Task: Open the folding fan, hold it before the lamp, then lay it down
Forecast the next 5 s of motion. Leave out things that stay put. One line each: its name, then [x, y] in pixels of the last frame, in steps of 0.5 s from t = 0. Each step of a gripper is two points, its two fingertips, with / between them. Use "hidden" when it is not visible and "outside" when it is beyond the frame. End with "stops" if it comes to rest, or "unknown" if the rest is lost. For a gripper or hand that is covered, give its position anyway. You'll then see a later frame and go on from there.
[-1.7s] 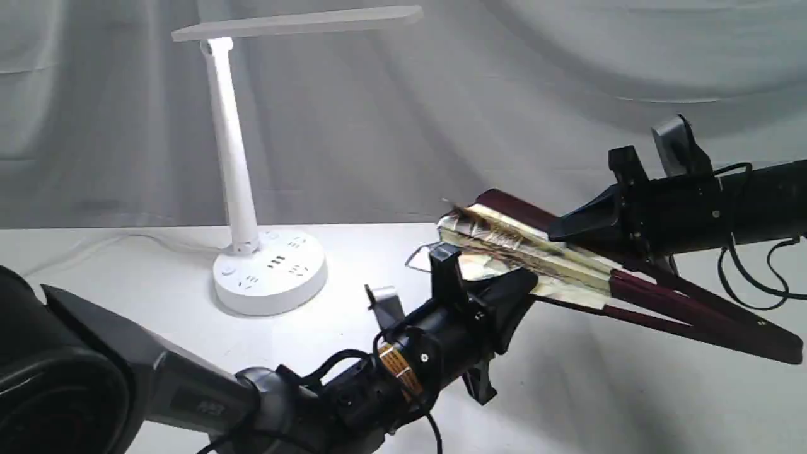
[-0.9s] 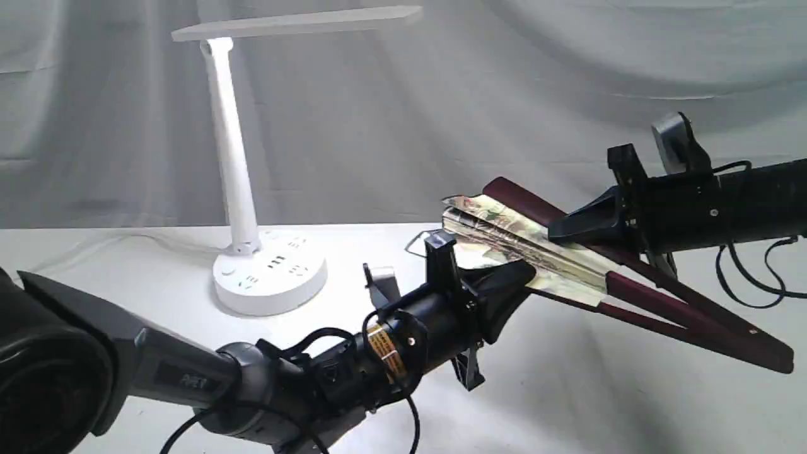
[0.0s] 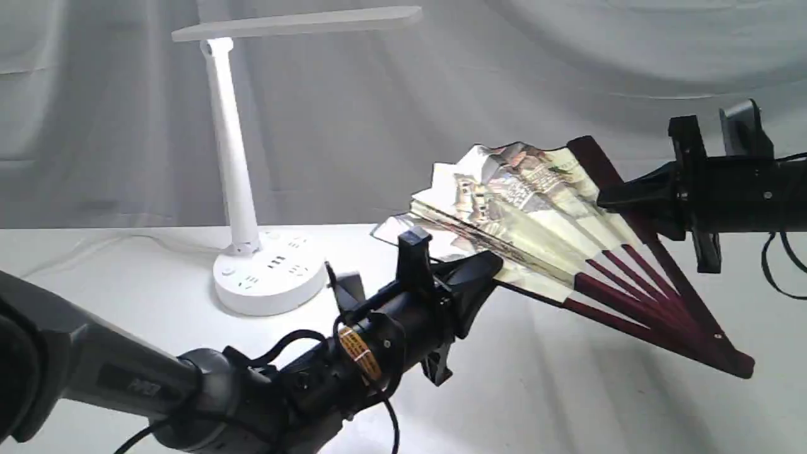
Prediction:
painted paper folding fan: [565, 248] [592, 237] [619, 227] [623, 223] [623, 227] [621, 228] [602, 218] [563, 214] [507, 211] [419, 189] [343, 175]
robot's left gripper: [497, 263]/[497, 262] [491, 262]/[491, 260] [500, 264]/[500, 262] [497, 267]/[497, 265] [500, 270]/[499, 269] [512, 272]/[512, 270] [495, 254]/[495, 252] [426, 257]/[425, 256] [361, 258]/[360, 256] [272, 243]/[272, 241] [161, 219]/[160, 217]
robot's right gripper: [600, 202]/[602, 207] [691, 202]/[692, 207] [773, 207]/[774, 214] outside outside outside outside [779, 204]/[779, 212] [742, 207]/[742, 216] [661, 167]/[661, 175] [560, 170]/[560, 178]

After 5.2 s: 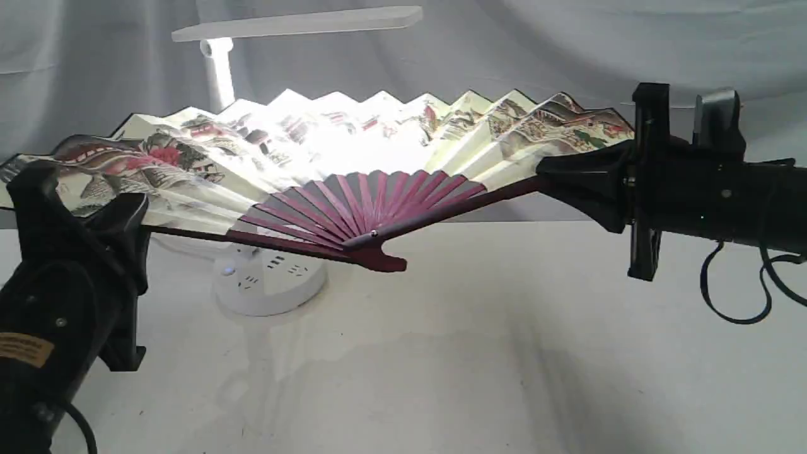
painted paper folding fan: [317, 173] [314, 169] [317, 154] [317, 126] [317, 126] [317, 126] [317, 126] [317, 126] [317, 127] [318, 129] [323, 146]
robot's left gripper: [139, 204]/[138, 201] [136, 198]/[135, 195] [134, 189]/[132, 186] [123, 175]/[121, 173] [122, 176]/[121, 173] [121, 176]/[120, 173] [121, 176]/[120, 173] [121, 176]/[119, 173] [121, 176]/[119, 173] [122, 176]/[121, 173] [142, 184]/[141, 181]
robot's right gripper: [540, 174]/[541, 184] [540, 173]/[541, 182] [545, 154]/[546, 164] [545, 112]/[546, 122] [545, 112]/[546, 122] [545, 112]/[546, 122] [545, 112]/[546, 122] [546, 112]/[546, 122] [546, 112]/[546, 122] [546, 113]/[546, 123] [545, 132]/[546, 142]

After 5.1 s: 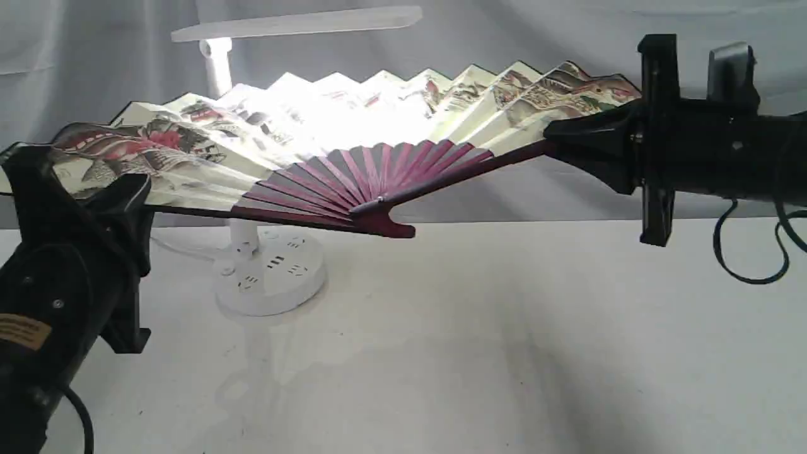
painted paper folding fan: [324, 150] [367, 204] [427, 228] [484, 245] [509, 274] [518, 308] [536, 321] [550, 331] [556, 332] stops
robot's left gripper: [149, 187]/[147, 184] [202, 234]/[201, 231] [254, 252]/[254, 250] [320, 263]/[320, 261] [355, 297]/[355, 295] [358, 328]/[358, 325] [351, 341]/[348, 321] [352, 356]/[348, 305] [362, 355]/[360, 305] [345, 342]/[347, 299] [311, 362]/[330, 316]
robot's right gripper: [551, 138]/[552, 148] [606, 195]/[606, 205] [642, 227]/[643, 237] [699, 244]/[700, 253] [707, 295]/[709, 304] [700, 326]/[703, 335] [714, 341]/[729, 373] [708, 338]/[735, 394] [701, 349]/[728, 405] [696, 357]/[725, 413] [697, 354]/[726, 410]

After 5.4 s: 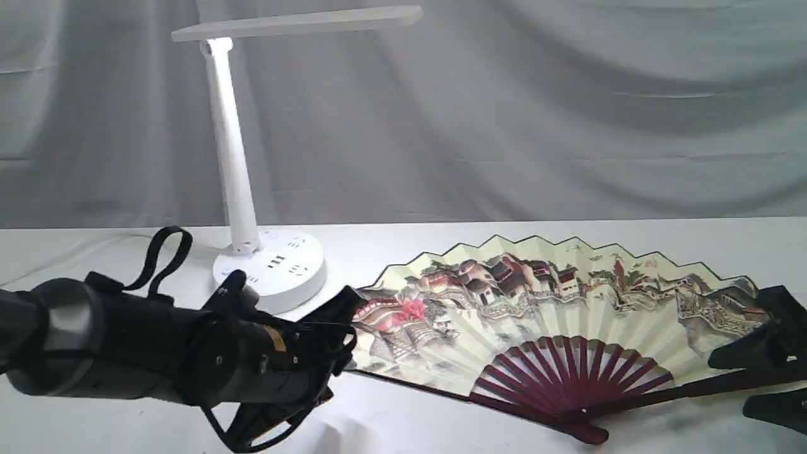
robot's left gripper: [332, 388]/[355, 356] [322, 403]/[323, 402] [206, 399]/[206, 399] [51, 353]/[51, 353] [1, 389]/[1, 389] outside [24, 377]/[24, 377] outside outside outside outside
robot's right gripper: [710, 355]/[744, 404] [680, 362]/[715, 386] [712, 372]/[757, 371] [717, 394]/[747, 390] [736, 389]/[736, 389] [757, 392]/[757, 392] [755, 388]/[755, 388] outside outside outside outside

